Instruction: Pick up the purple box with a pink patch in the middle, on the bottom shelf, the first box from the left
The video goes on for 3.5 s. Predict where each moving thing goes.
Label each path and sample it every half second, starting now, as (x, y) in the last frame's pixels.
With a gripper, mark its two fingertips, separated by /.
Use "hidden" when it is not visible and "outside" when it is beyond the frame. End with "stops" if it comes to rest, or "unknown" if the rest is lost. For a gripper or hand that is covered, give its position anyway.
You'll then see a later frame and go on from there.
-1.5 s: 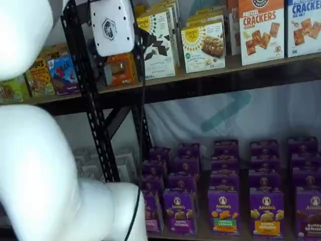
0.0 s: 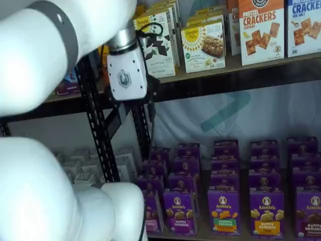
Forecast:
gripper: (124, 118)/(151, 117) (134, 152)/(159, 150) (140, 178)/(163, 178) (141, 199)/(163, 200) (137, 206)/(158, 208) (135, 204)/(154, 207) (135, 204)/(154, 206) (133, 203)/(151, 204)

